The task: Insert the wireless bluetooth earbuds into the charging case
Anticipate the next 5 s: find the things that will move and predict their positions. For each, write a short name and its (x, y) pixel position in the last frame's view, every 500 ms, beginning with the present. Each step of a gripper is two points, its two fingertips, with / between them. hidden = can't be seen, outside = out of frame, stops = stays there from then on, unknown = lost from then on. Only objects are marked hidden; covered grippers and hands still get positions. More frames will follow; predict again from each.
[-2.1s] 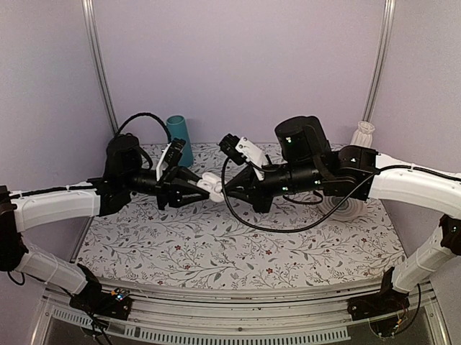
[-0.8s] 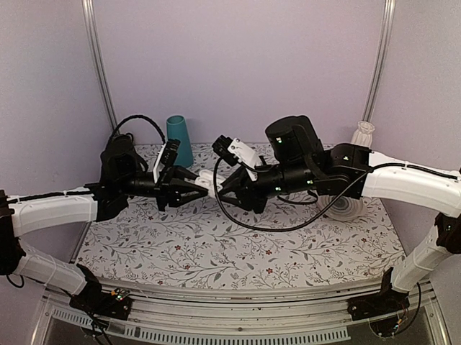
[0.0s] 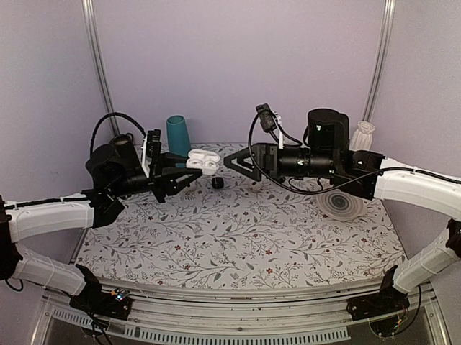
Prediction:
white earbud charging case: (203, 162) (200, 155) (205, 162) (207, 168) (208, 169) (208, 170) (208, 172) (208, 175) (207, 174) (206, 173) (205, 177)
white wireless earbud: (210, 165) (207, 158) (212, 167) (215, 172) hidden hidden (215, 178) (215, 180) (214, 178) (214, 175) hidden
robot's left gripper: (201, 164)/(201, 171) (198, 157)/(199, 165) (204, 168)/(203, 176) (205, 169)/(205, 177) (206, 169)/(206, 177) (206, 166)/(206, 174) (205, 170)/(204, 178) (206, 179)/(204, 186) (205, 175)/(204, 182) (205, 178)/(206, 188) (204, 176)/(206, 187)
robot's right gripper: (224, 162)/(237, 161) (217, 152)/(227, 157) (223, 144)/(232, 151) (215, 154)/(221, 154) (215, 162)/(220, 160) (209, 173)/(215, 169) (213, 165)/(222, 161) (215, 162)/(224, 159) (219, 186)/(229, 185) (226, 173)/(229, 174) (219, 180)/(222, 182)

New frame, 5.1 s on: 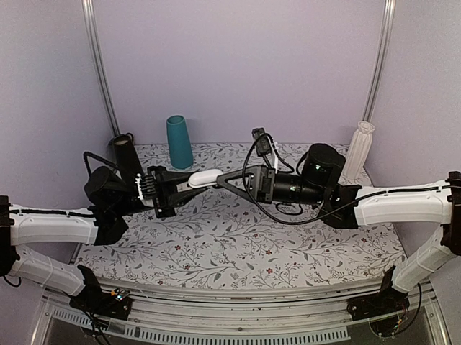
robot's right gripper: (217, 181)/(221, 182) (210, 181)/(214, 180) (208, 181)/(214, 181) (206, 178)/(212, 178) (205, 184)/(210, 181) (203, 190)/(209, 183) (204, 193)/(211, 186) (204, 188)/(210, 183) (204, 184)/(210, 180) (202, 182)/(207, 180) (203, 179)/(206, 178)

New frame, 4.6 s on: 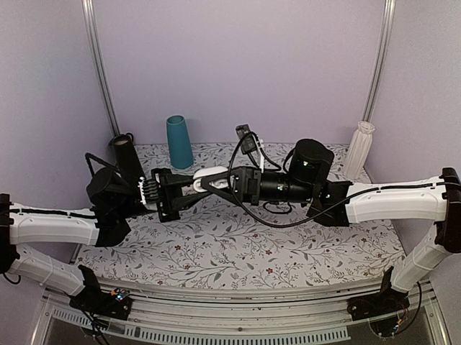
white earbud charging case: (212, 179) (212, 177) (206, 172) (211, 171) (220, 176) (230, 187) (235, 203) stops
robot's left gripper: (209, 179)/(212, 190) (210, 177)/(212, 187) (204, 169)/(207, 179) (206, 167)/(208, 174) (218, 169)/(221, 172) (229, 189)/(232, 189) (232, 204)/(236, 202) (230, 205)/(237, 202) (219, 197)/(237, 194) (191, 169)/(211, 170) (146, 162)/(169, 159)
robot's right gripper: (202, 182)/(207, 180) (203, 179)/(206, 178) (205, 184)/(211, 179) (235, 169)/(242, 166) (254, 163)/(265, 163) (261, 170)/(273, 169) (266, 170)/(279, 169) (266, 171)/(279, 171) (266, 170)/(280, 171) (283, 164)/(307, 170) (346, 186)/(371, 194)

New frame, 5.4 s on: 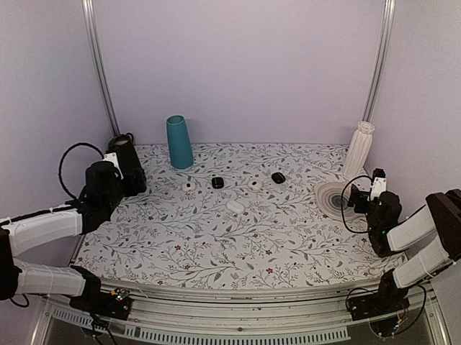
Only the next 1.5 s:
robot's left gripper: (118, 175)/(143, 171) (103, 180)/(128, 176) (89, 187)/(114, 182) (103, 175)/(127, 175)
robot's right gripper: (353, 185)/(378, 187) (351, 179)/(377, 179) stops

